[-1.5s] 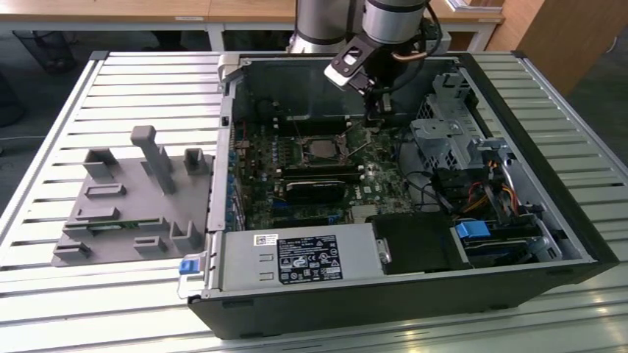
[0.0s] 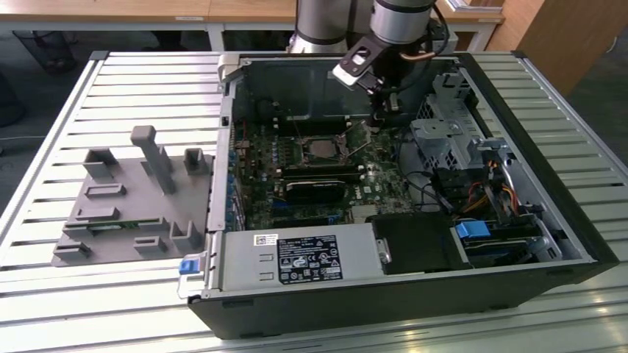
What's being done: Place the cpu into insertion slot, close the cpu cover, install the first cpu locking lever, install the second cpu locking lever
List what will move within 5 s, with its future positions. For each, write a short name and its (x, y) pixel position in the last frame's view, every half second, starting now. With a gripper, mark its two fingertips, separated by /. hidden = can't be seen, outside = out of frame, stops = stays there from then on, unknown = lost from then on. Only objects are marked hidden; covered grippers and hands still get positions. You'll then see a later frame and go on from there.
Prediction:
gripper: (376, 128)/(376, 127) (378, 128)/(378, 127) (379, 129)/(379, 128) (379, 130)/(379, 129) (379, 131)/(379, 130) (379, 133)/(379, 132) (375, 133)/(375, 133) (371, 134)/(371, 133) (369, 134)/(369, 133) (367, 134)/(366, 133) (363, 134)/(363, 133)

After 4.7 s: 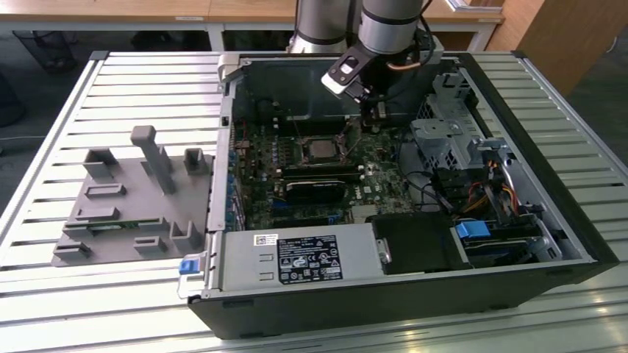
metal cpu locking lever: (352, 148) (350, 148) (348, 147) (346, 146) (344, 146) (341, 146) (340, 146) (337, 146) (334, 147) (331, 148) (328, 150)
gripper: (365, 134)/(365, 133) (362, 134)/(362, 133) (360, 135)/(359, 134) (357, 136)/(357, 135) (353, 136)/(353, 135) (350, 136)/(350, 136) (348, 137)/(348, 136) (342, 138)/(342, 138) (336, 139)/(336, 138) (334, 143)/(333, 142) (325, 145)/(324, 144)

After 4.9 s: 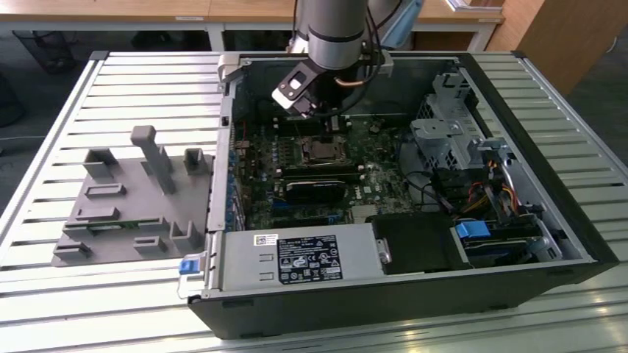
gripper: (326, 144)/(326, 143) (320, 145)/(320, 144) (314, 146)/(313, 145) (310, 148)/(310, 147) (310, 150)/(310, 149) (311, 150)/(310, 149) stops

